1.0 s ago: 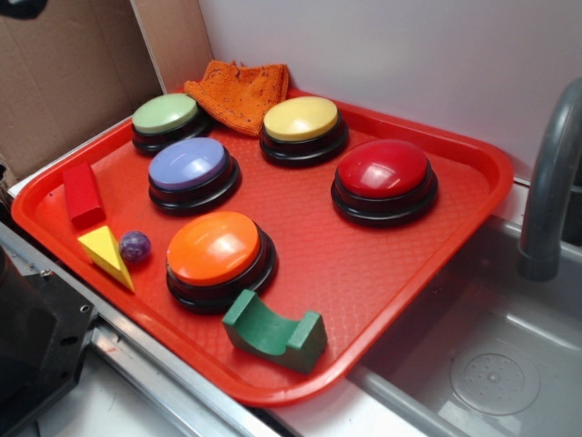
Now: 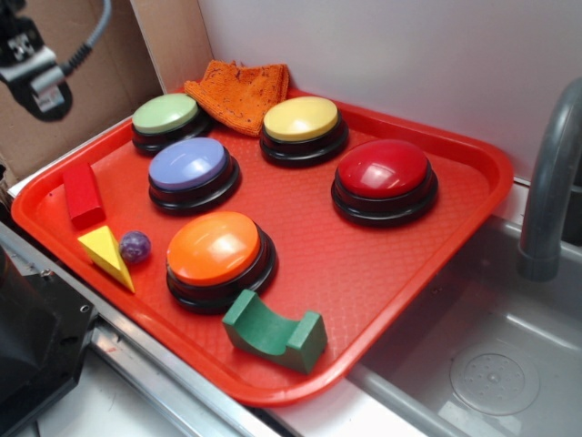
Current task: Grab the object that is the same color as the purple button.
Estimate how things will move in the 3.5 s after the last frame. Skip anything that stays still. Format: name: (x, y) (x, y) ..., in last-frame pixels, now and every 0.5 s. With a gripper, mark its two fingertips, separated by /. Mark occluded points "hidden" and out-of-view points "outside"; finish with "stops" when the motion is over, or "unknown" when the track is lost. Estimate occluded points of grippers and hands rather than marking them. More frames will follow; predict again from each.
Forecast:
purple marbled ball: (135, 247) (135, 247) (135, 247) (135, 247) hidden hidden hidden (81, 142)
yellow triangular block: (106, 256) (106, 256) (106, 256) (106, 256) (105, 257) (106, 257) (92, 248) (90, 245)
robot's right gripper: (31, 83)/(63, 109) (91, 126)/(101, 160) (128, 172)/(137, 208) (132, 209)/(142, 244) (136, 225)/(148, 257) (141, 237)/(150, 254) (128, 228)/(140, 245) (92, 162)/(112, 181)

